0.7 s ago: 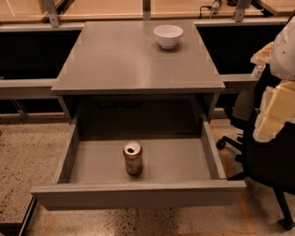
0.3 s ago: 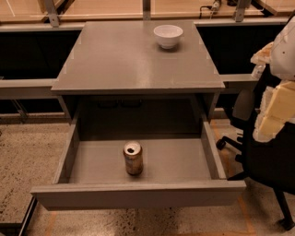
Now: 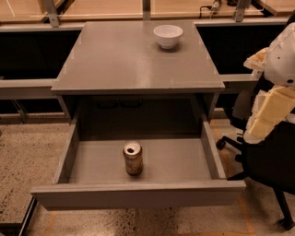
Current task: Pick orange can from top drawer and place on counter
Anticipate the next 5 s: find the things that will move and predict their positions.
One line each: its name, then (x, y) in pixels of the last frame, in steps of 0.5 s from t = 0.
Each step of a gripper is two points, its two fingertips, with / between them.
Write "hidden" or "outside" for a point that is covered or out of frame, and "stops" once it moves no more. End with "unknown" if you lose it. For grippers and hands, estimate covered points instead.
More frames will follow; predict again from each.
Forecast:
robot gripper: (248, 140)/(245, 64) (227, 144)/(228, 75) (220, 145)/(224, 78) (217, 148)/(224, 82) (203, 156)/(212, 95) (193, 161)/(202, 104) (194, 161)/(204, 106) (178, 162)/(189, 110) (163, 162)/(173, 114) (149, 163)/(159, 118) (136, 167)/(147, 123)

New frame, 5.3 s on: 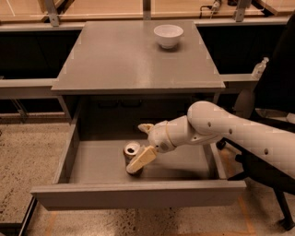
orange soda can: (133, 158) (133, 157) (134, 155) (139, 149) (148, 130) (158, 104) (168, 77) (167, 82) (166, 76) (170, 64) (172, 57)
robot gripper: (128, 170)/(139, 127) (124, 168)/(134, 131) (123, 162)/(129, 140) (128, 153)/(133, 134) (136, 133)/(143, 113) (147, 107)/(156, 84) (157, 82)/(168, 55) (156, 85)/(167, 61) (155, 76)/(167, 56) (158, 63)/(170, 46) (161, 55)/(173, 40)

